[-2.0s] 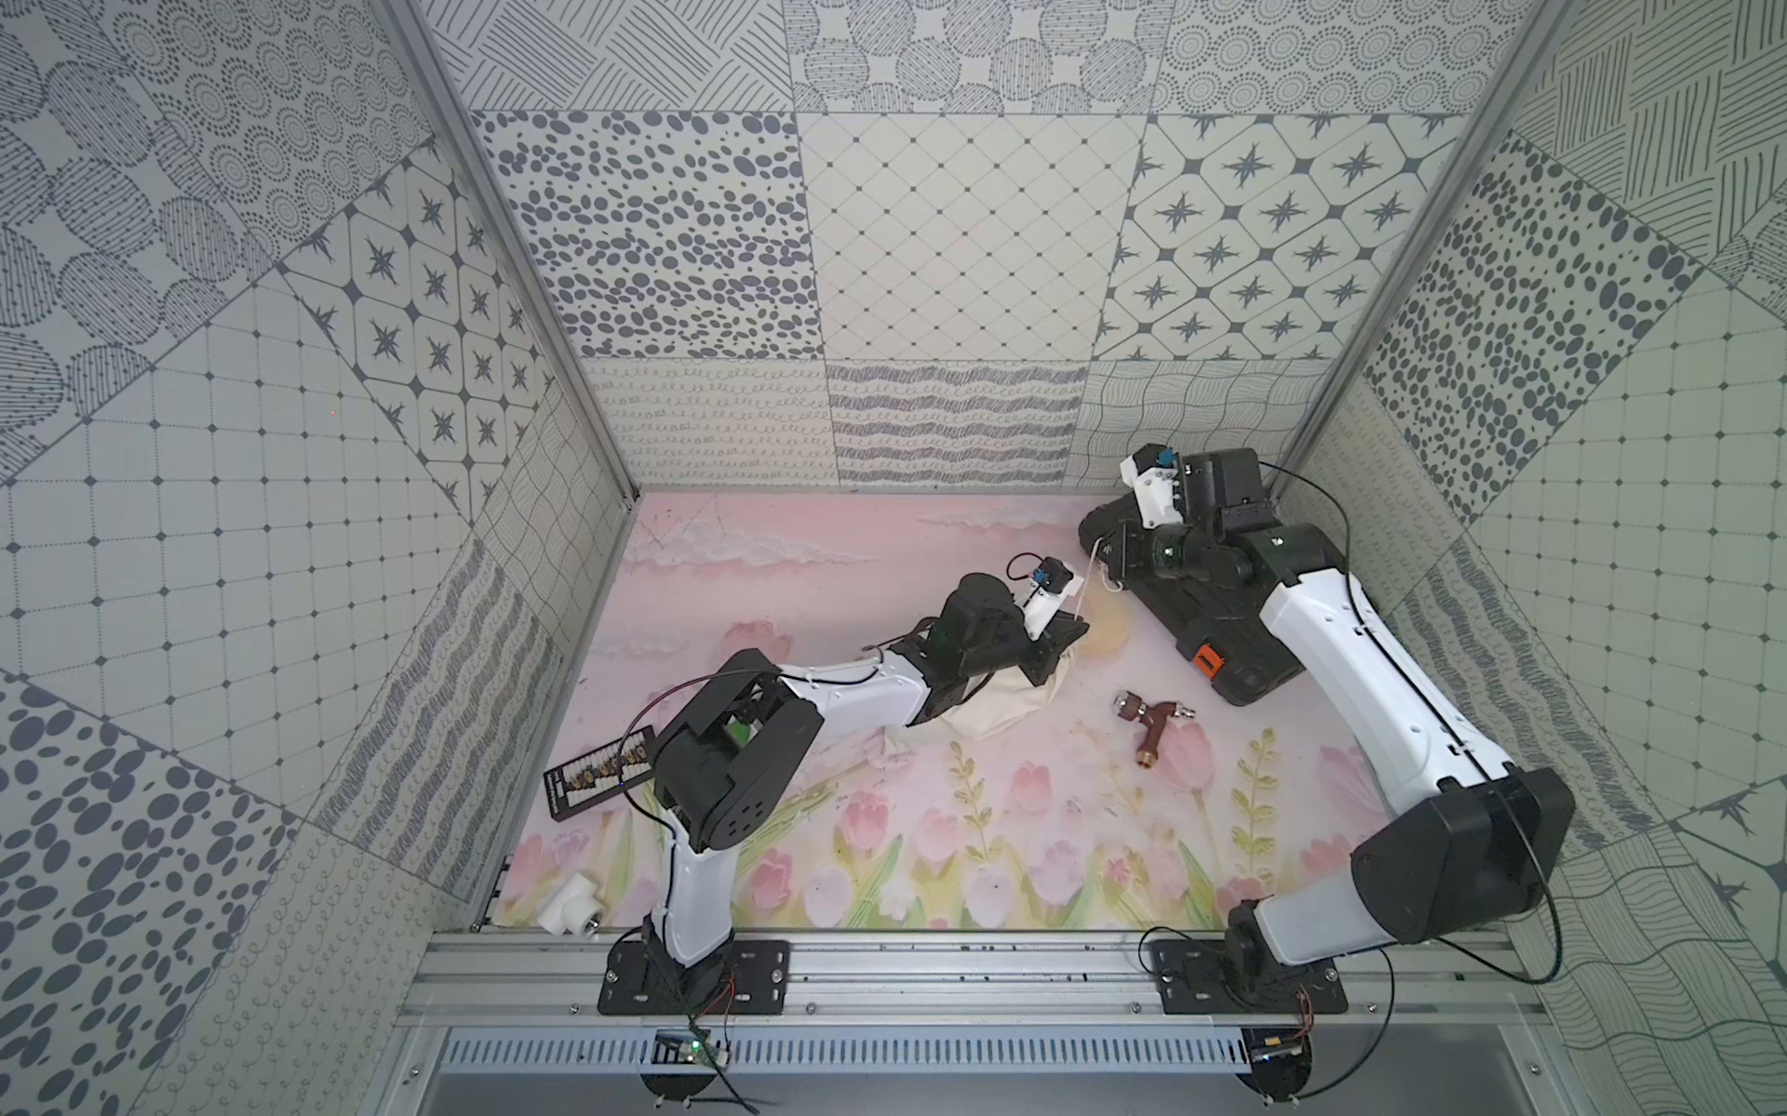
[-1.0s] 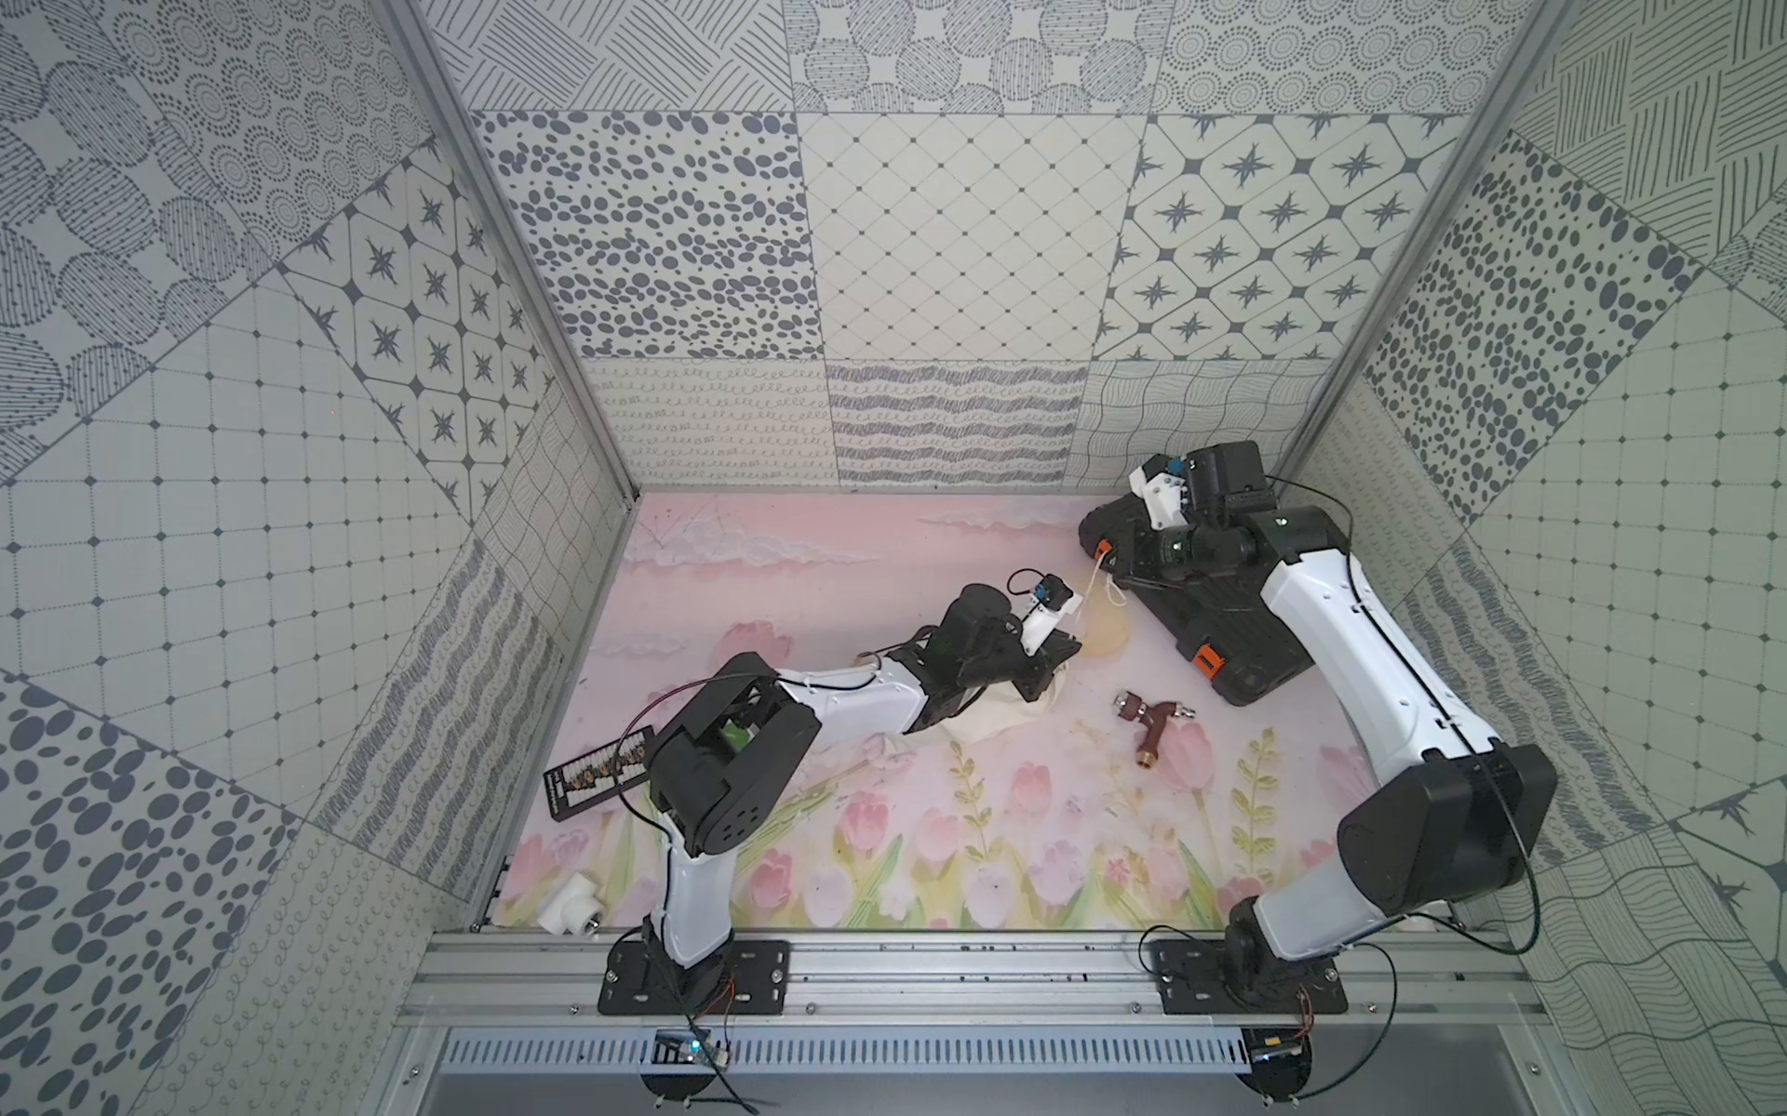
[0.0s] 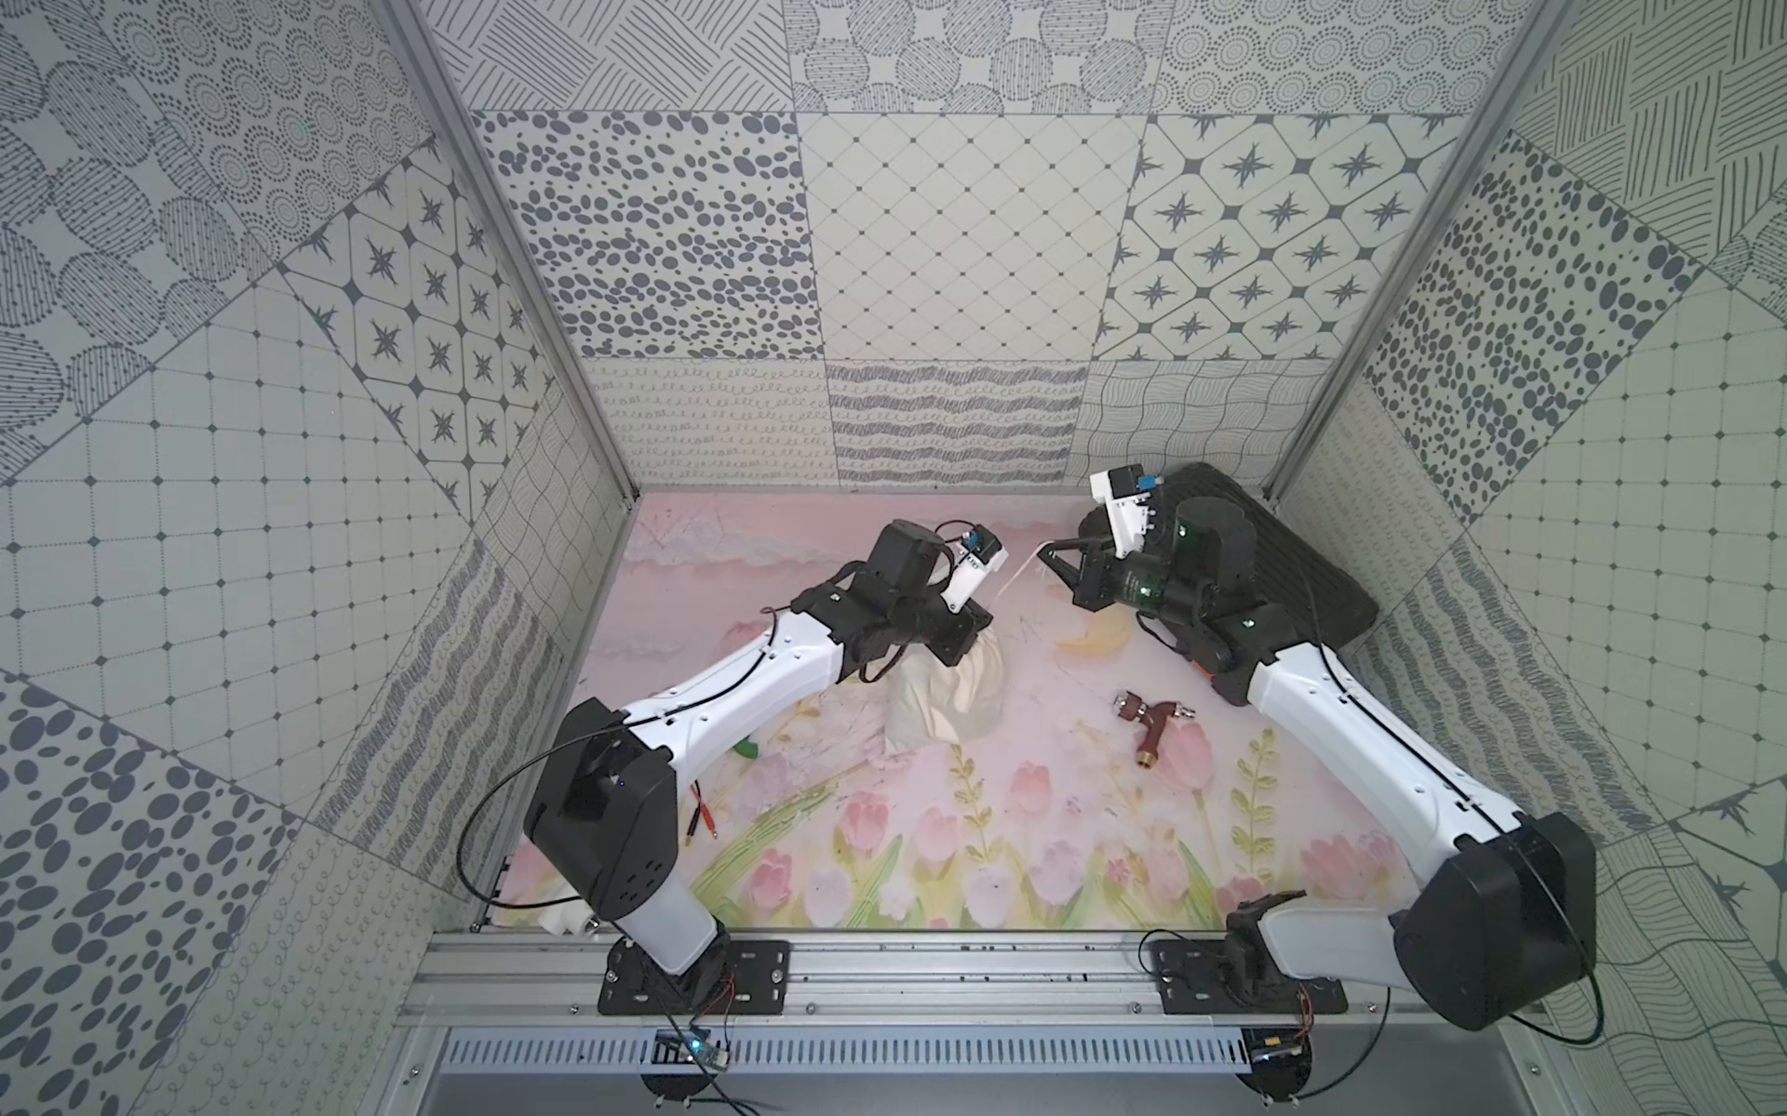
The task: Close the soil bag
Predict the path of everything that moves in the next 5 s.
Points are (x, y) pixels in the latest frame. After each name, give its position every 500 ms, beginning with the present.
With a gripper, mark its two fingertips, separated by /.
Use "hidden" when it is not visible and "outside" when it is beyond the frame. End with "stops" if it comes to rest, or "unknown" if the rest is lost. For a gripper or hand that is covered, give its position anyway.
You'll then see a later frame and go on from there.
cream cloth drawstring bag: (947, 686) (960, 694) (980, 690) (1003, 675) (1043, 654) (1038, 646) (1036, 639) (1013, 619) (948, 561) (958, 606) hidden
robot's left gripper: (981, 620)/(985, 624) (1044, 632)/(1048, 637) (1059, 639)/(1063, 643) (1060, 644)/(1069, 651) (1007, 697)/(1027, 711) (966, 703)/(1005, 729) (985, 652)/(1034, 680) (1031, 635)/(1033, 636) (924, 565)/(925, 566) (914, 628)/(948, 650) (1014, 594)/(1048, 625)
robot's right gripper: (1043, 546)/(1044, 546) (1089, 537)/(1090, 537) (1120, 549)/(1122, 549) (1126, 528)/(1127, 529) (1123, 441)/(1124, 441) (1099, 441)/(1100, 441) (1034, 466)/(1035, 466) (1047, 464)/(1048, 463) (1047, 472)/(1048, 471) (1007, 532)/(1008, 531) (1018, 546)/(1019, 546)

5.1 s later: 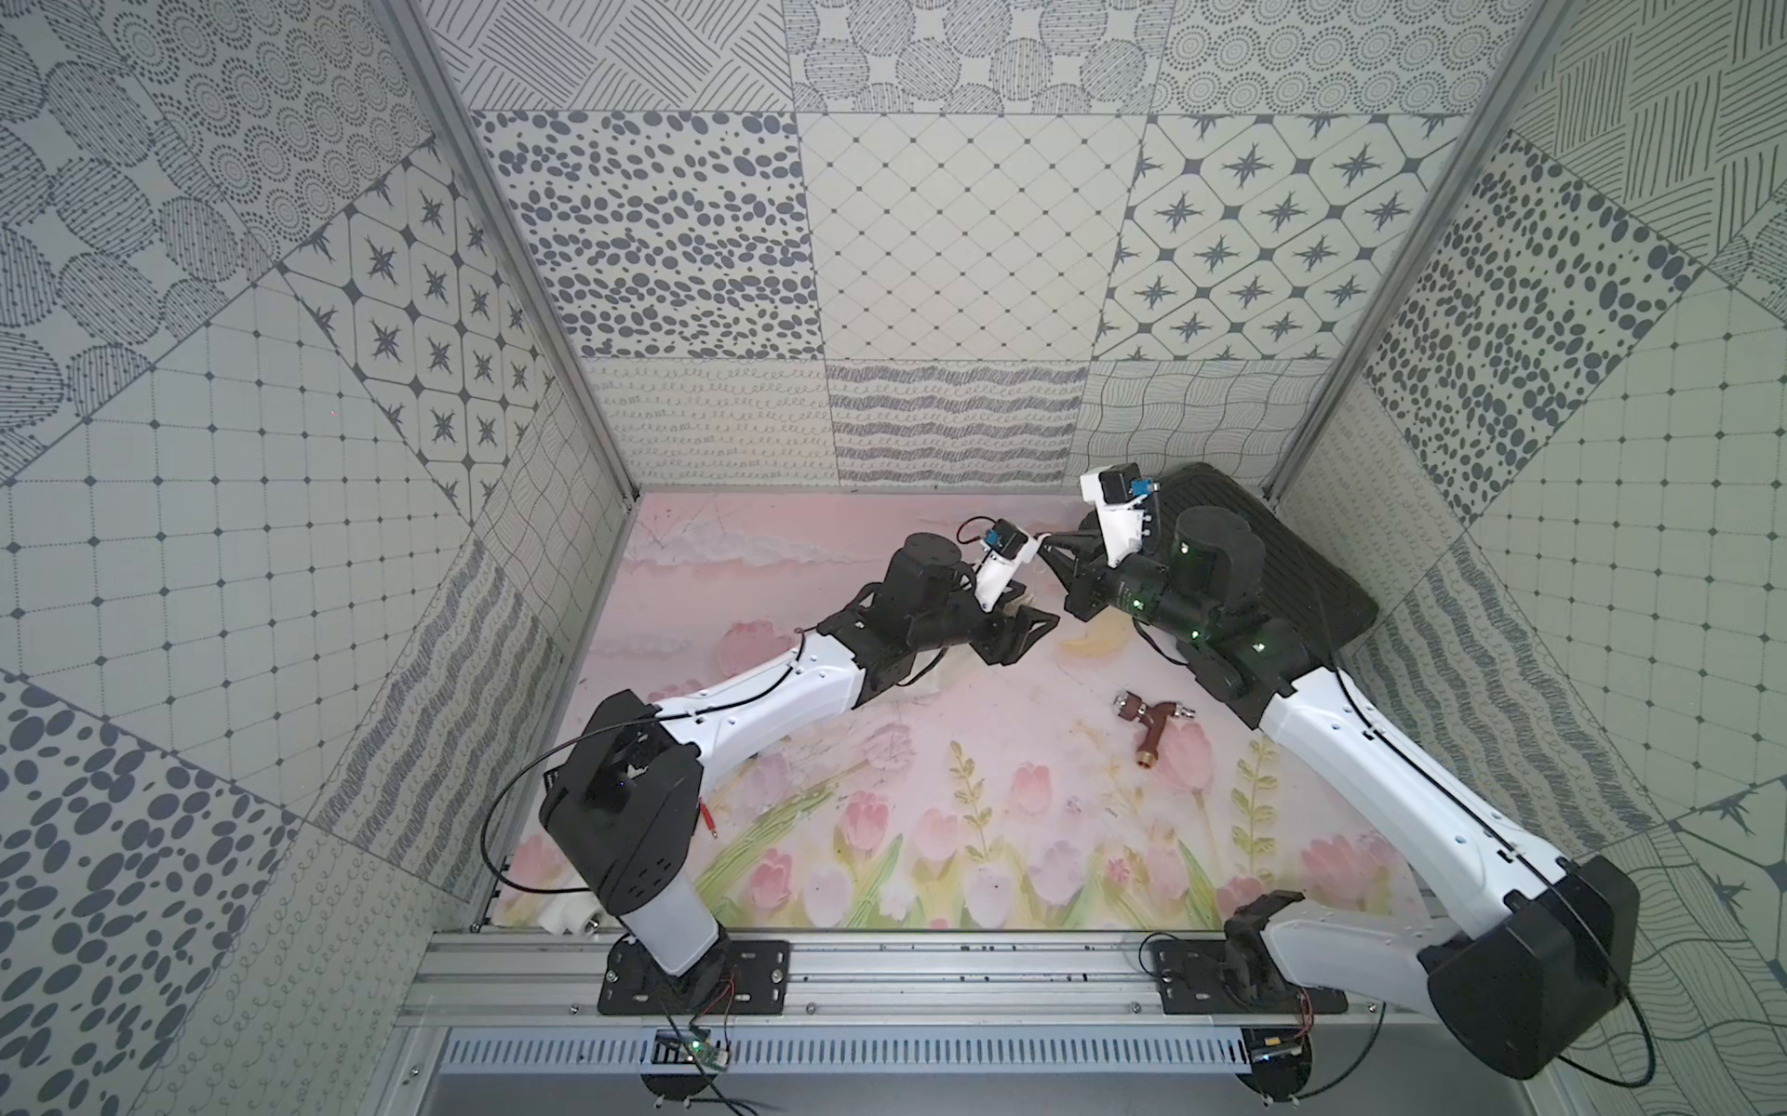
robot's left gripper: (1026, 591)/(1058, 621) (1039, 614)/(1040, 615) (985, 605)/(986, 605) (958, 611)/(959, 611) (951, 620)/(952, 621) stops
robot's right gripper: (1031, 543)/(1032, 543) (1041, 557)/(1048, 552) (1041, 623)/(1072, 599) (1046, 644)/(1077, 619) (1002, 663)/(1028, 648) (973, 667)/(997, 651) (977, 653)/(1002, 636) (981, 667)/(1007, 651) (967, 657)/(990, 641) (959, 657)/(979, 639) (944, 665)/(965, 648)

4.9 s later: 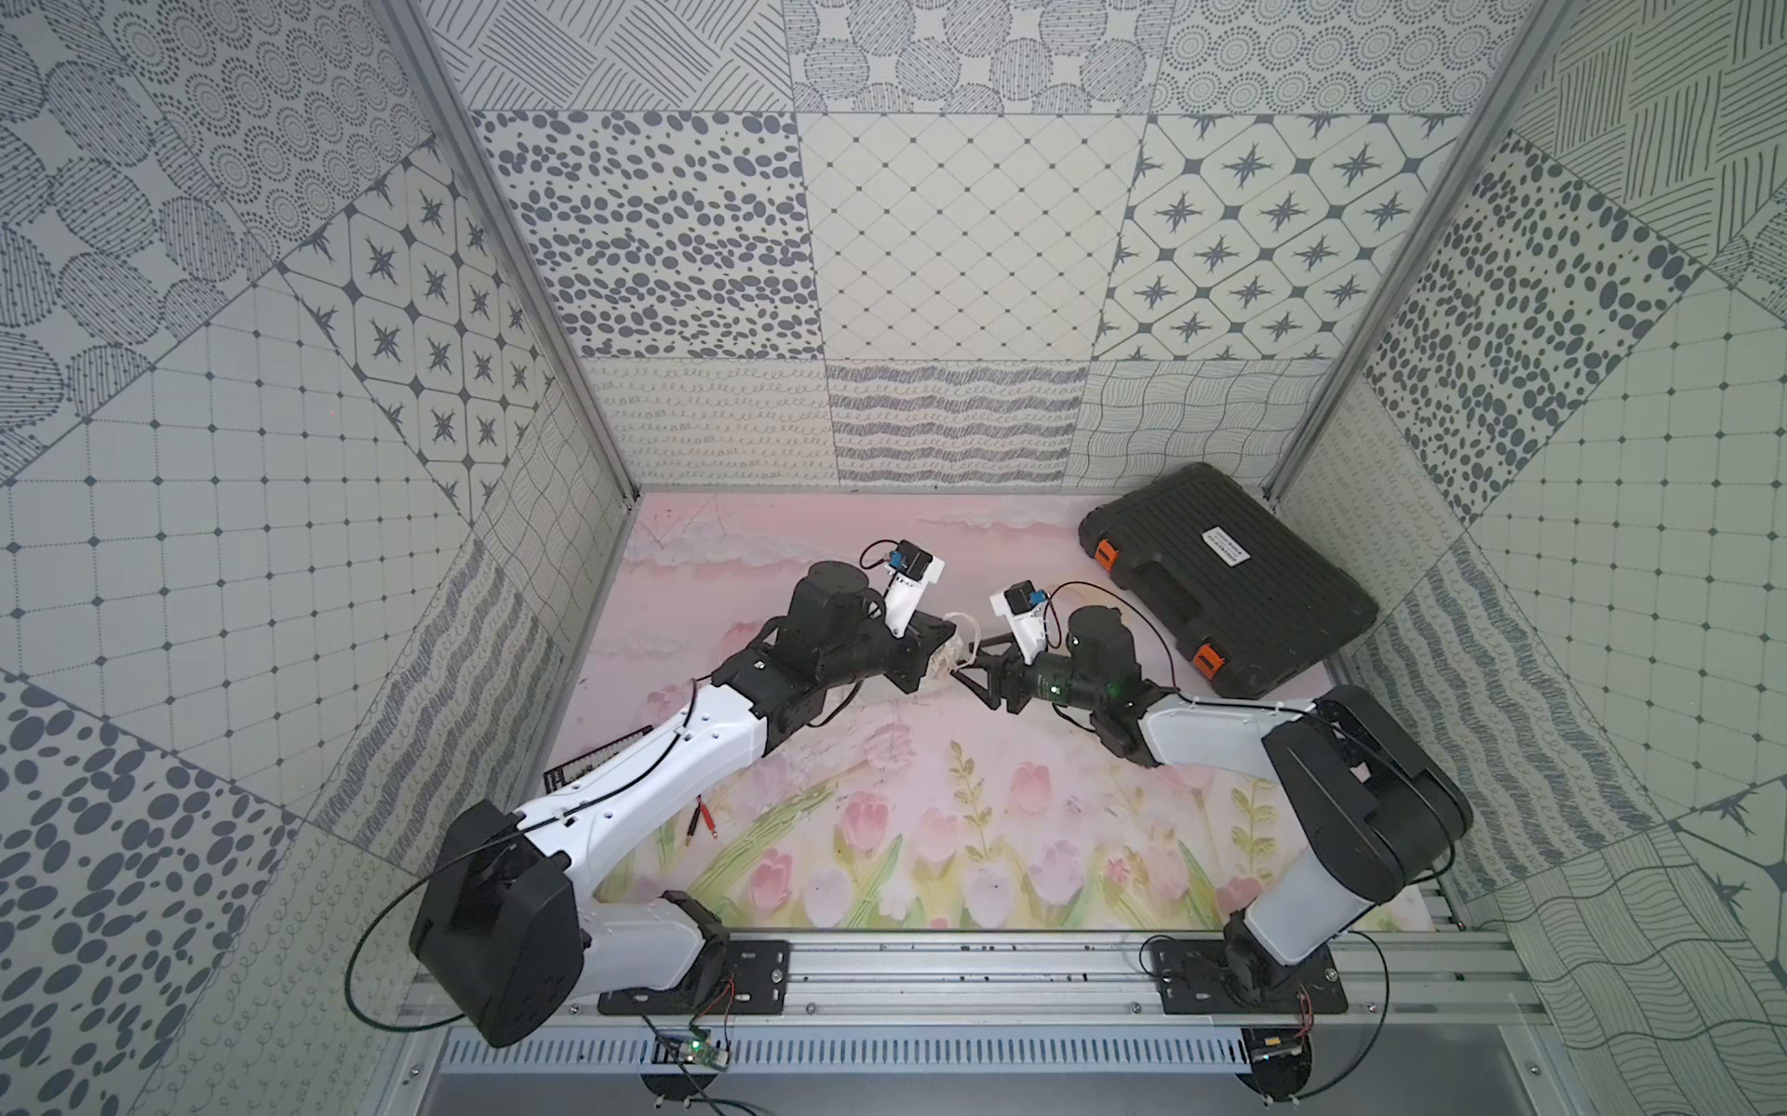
robot's left gripper: (951, 626)/(952, 627) (948, 631)/(949, 632) (947, 631)/(948, 632) (945, 635)/(947, 636) (940, 640)/(941, 641) (928, 653)/(930, 654) (919, 612)/(954, 639) (964, 610)/(983, 622) (991, 615)/(991, 615) stops
robot's right gripper: (948, 670)/(968, 651) (943, 652)/(965, 637) (955, 635)/(973, 623) (956, 628)/(975, 617) (928, 654)/(929, 653) (983, 621)/(983, 621) (1000, 600)/(1001, 599) (992, 600)/(993, 599) (992, 601)/(993, 600) (994, 607)/(1010, 591) (980, 626)/(1000, 599)

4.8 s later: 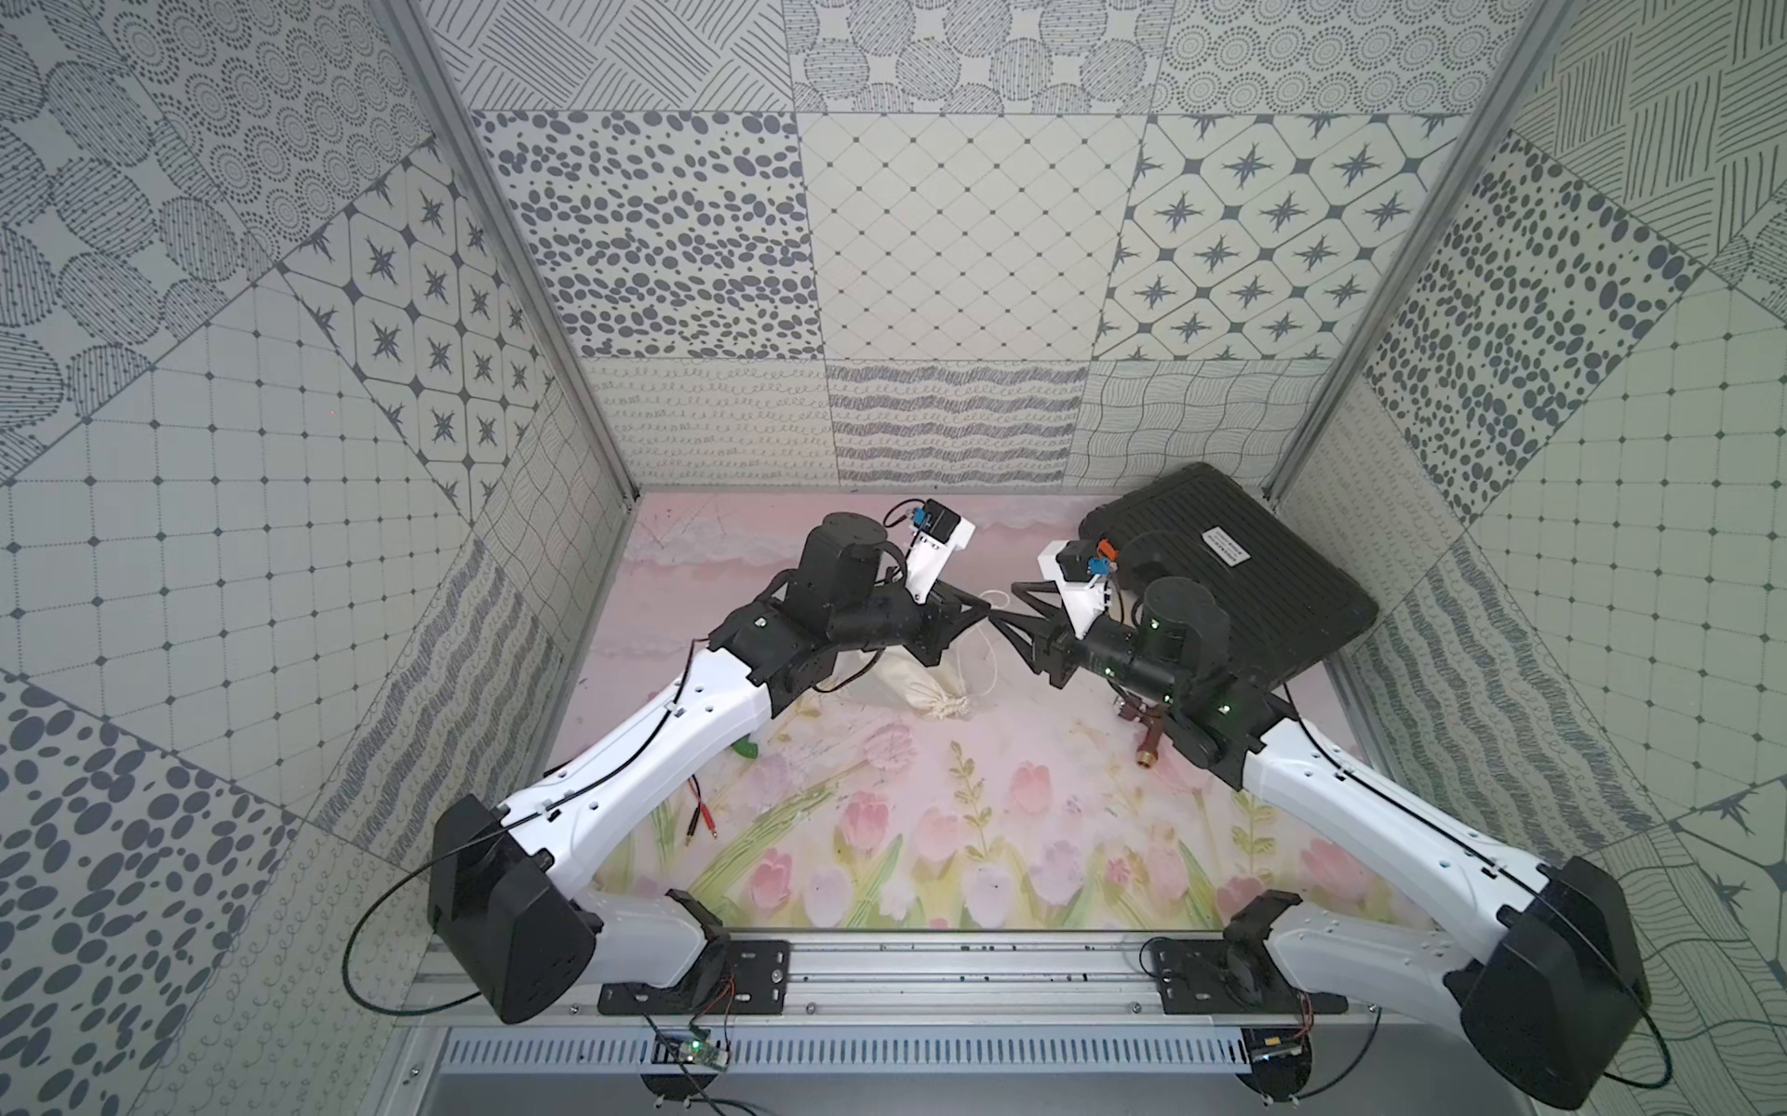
robot's left gripper: (987, 607)/(988, 608) (988, 606)/(988, 606) (983, 592)/(983, 592) (983, 591)/(984, 591) (984, 591)/(984, 592) (984, 590)/(985, 590) (964, 602)/(989, 620) (992, 641)/(1021, 667) (1034, 647)/(1035, 649) (1028, 657)/(1031, 660) (1036, 679)/(1040, 682)
robot's right gripper: (987, 618)/(1009, 593) (986, 616)/(1006, 592) (985, 641)/(1007, 611) (996, 647)/(1023, 619) (963, 649)/(995, 623) (969, 587)/(1003, 570) (1008, 538)/(1019, 533) (1031, 526)/(1032, 526) (1049, 533)/(1051, 532) (1079, 528)/(1081, 528) (1096, 551)/(1098, 551)

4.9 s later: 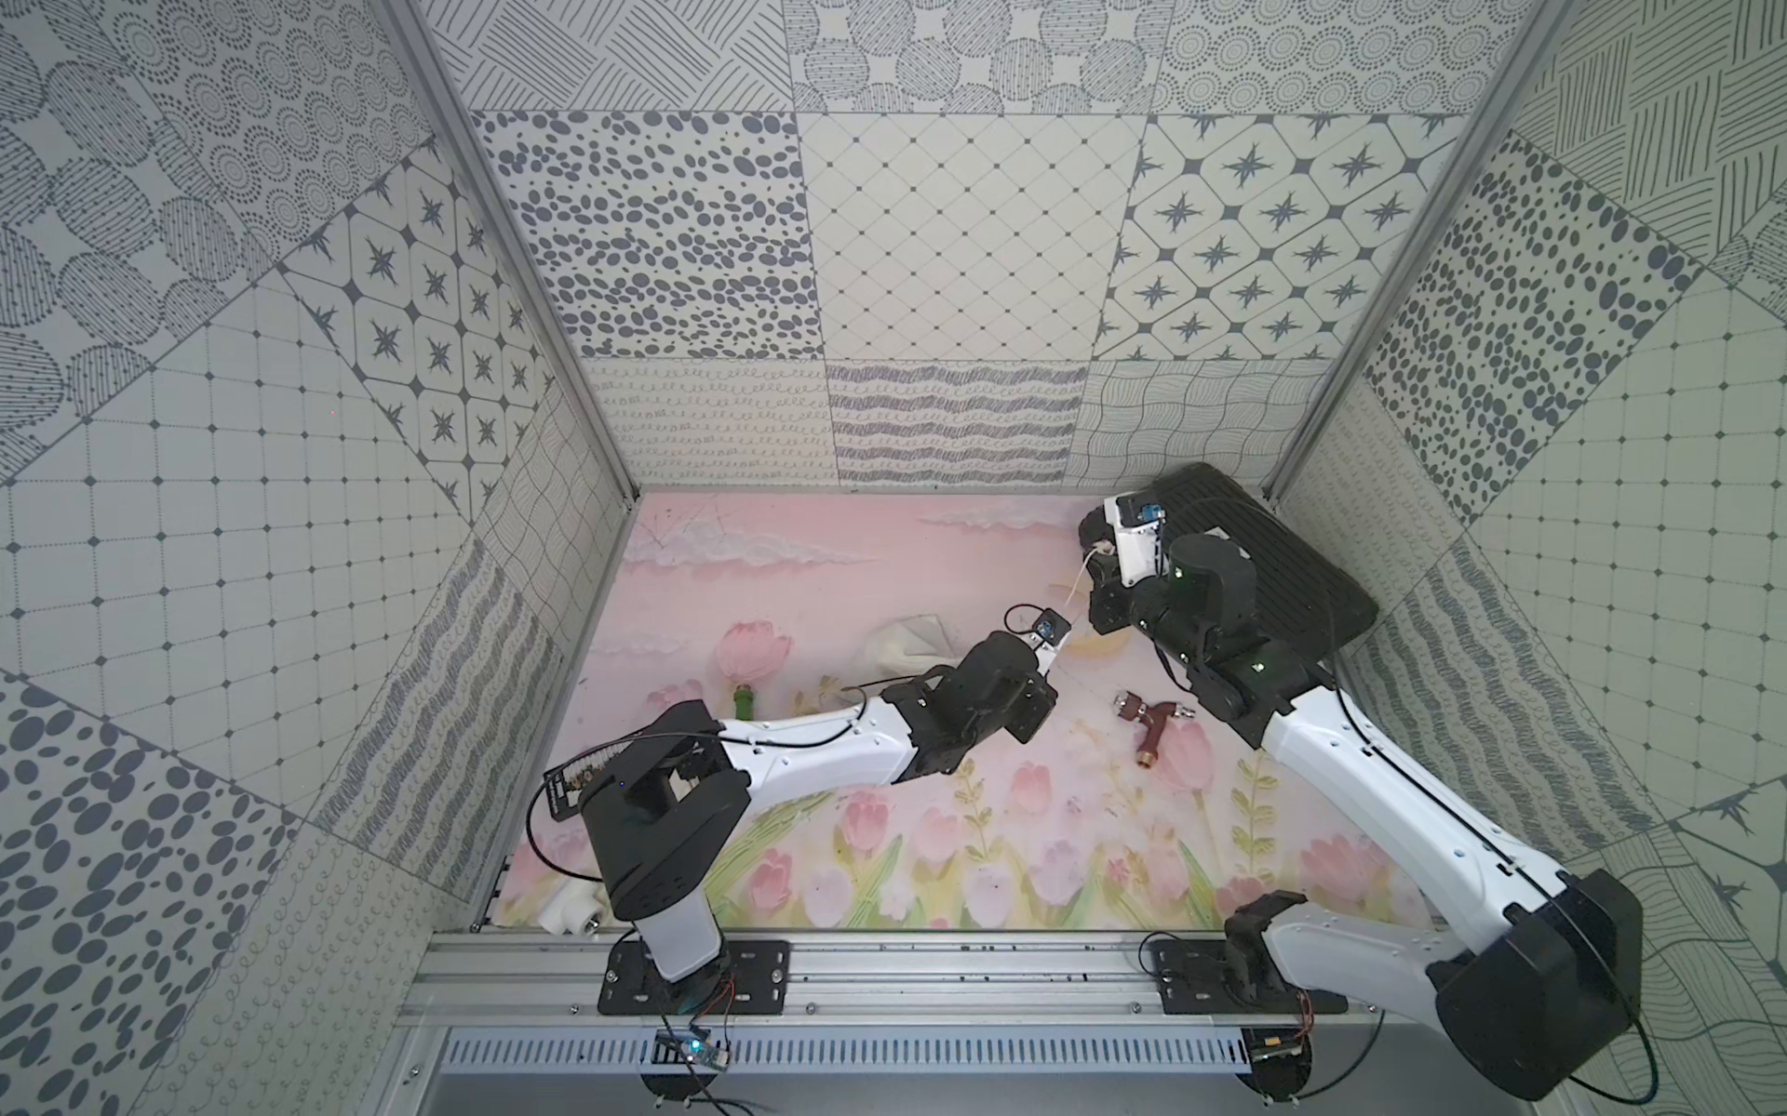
cream cloth drawstring bag: (927, 661) (933, 663) (926, 649) (895, 623) (910, 650) (927, 661) (941, 657) stops
robot's left gripper: (1038, 679)/(1041, 681) (1036, 681)/(1042, 686) (989, 596)/(994, 599) (919, 533)/(924, 538) (945, 630)/(967, 653) (989, 605)/(1020, 636) (1037, 603)/(1056, 625) (1050, 631)/(1051, 633) (1058, 616)/(1062, 621) (1063, 639)/(1063, 640) (1060, 651)/(1060, 652)
robot's right gripper: (1091, 551)/(1093, 551) (1124, 552)/(1126, 552) (1121, 542)/(1123, 542) (1050, 527)/(1052, 527) (1069, 545)/(1070, 545) (1082, 536)/(1083, 536) (1086, 536)/(1088, 536) (1090, 536)/(1091, 536) (1090, 536)/(1091, 535) (1092, 546)/(1093, 546) (1116, 554)/(1118, 554)

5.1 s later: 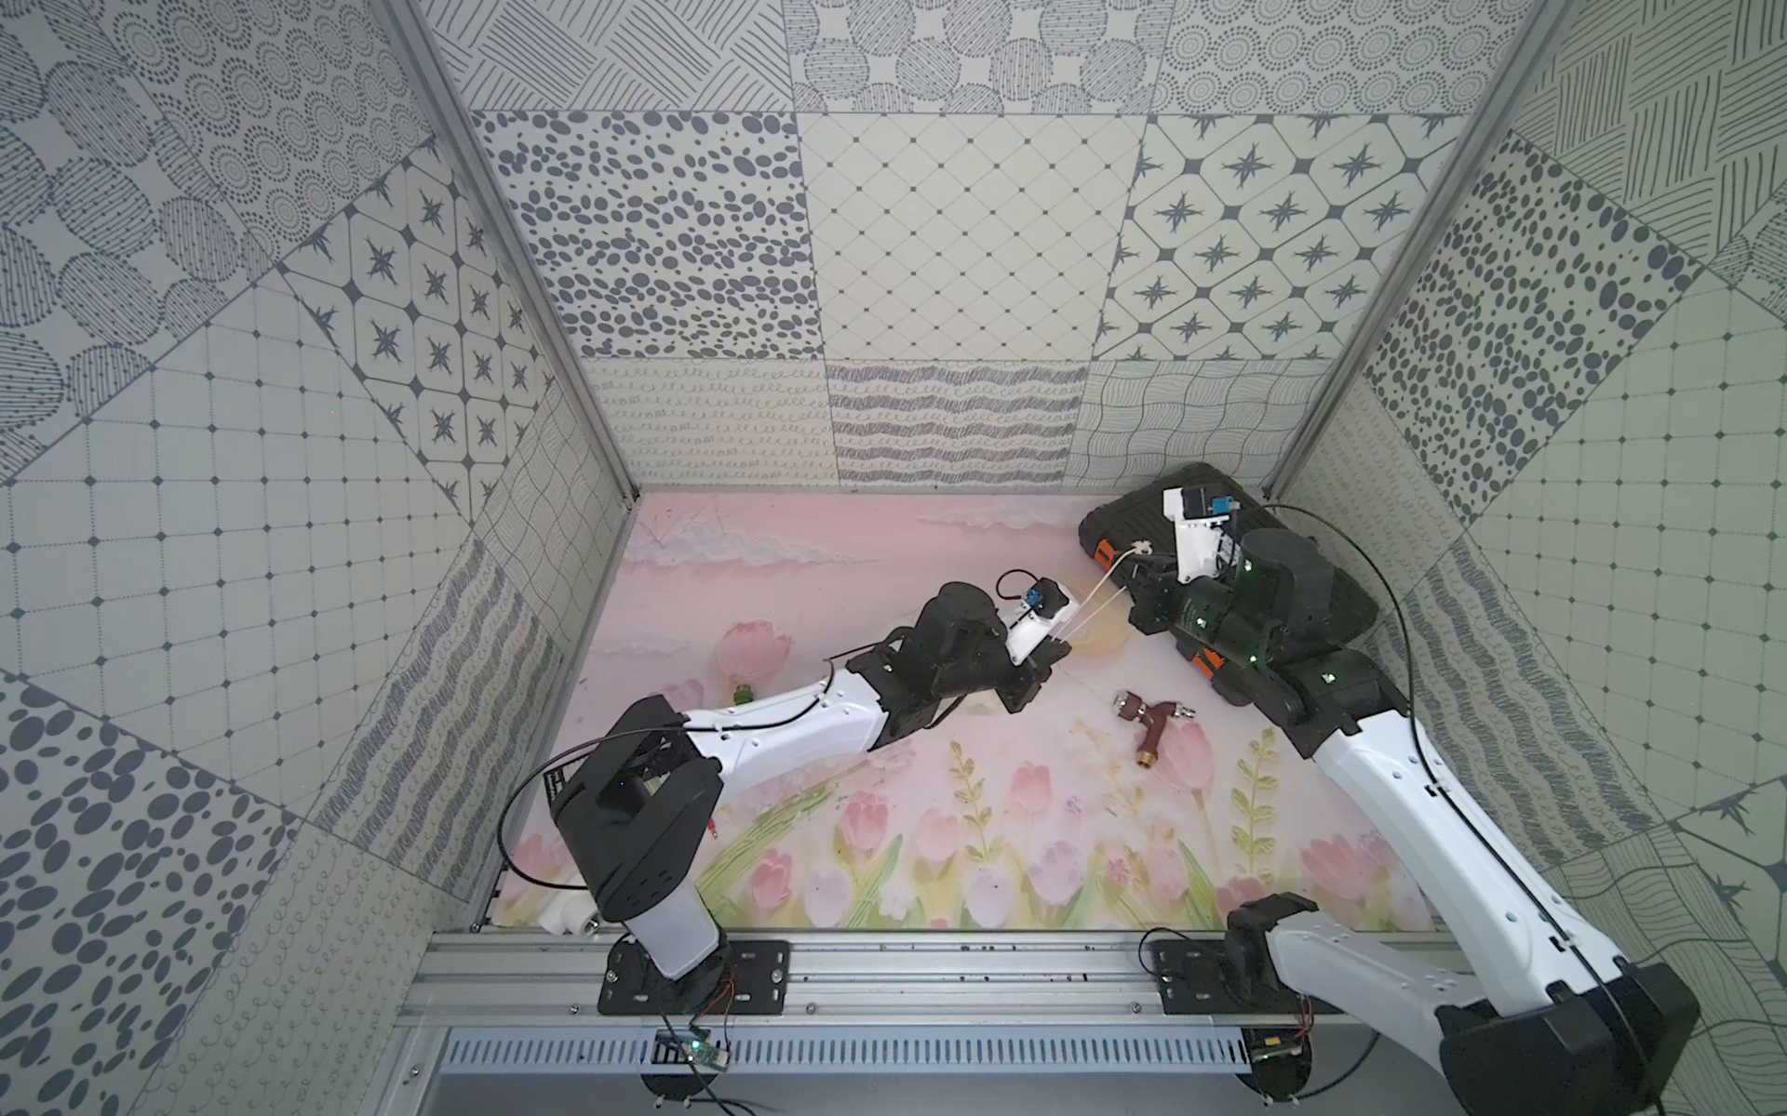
cream cloth drawstring bag: (952, 664) (952, 664) (955, 667) (957, 667) (947, 651) (934, 632) (937, 616) (990, 607) (1027, 604) (1023, 598) (1011, 591)
robot's left gripper: (1063, 652)/(1064, 653) (1053, 658)/(1054, 659) (1059, 660)/(1061, 661) (1066, 657)/(1068, 659) (1055, 668)/(1062, 675) (1005, 608)/(1012, 613) (928, 492)/(933, 499) (820, 583)/(840, 601) (909, 620)/(948, 652) (999, 622)/(1045, 654) (956, 610)/(957, 611)
robot's right gripper: (1120, 555)/(1122, 555) (1130, 538)/(1132, 538) (1146, 535)/(1148, 536) (1171, 546)/(1172, 546) (1194, 540)/(1195, 540) (1171, 538)/(1172, 538) (1104, 498)/(1105, 497) (1142, 489)/(1144, 489) (1129, 484)/(1131, 484) (1140, 511)/(1141, 510) (1123, 534)/(1125, 534)

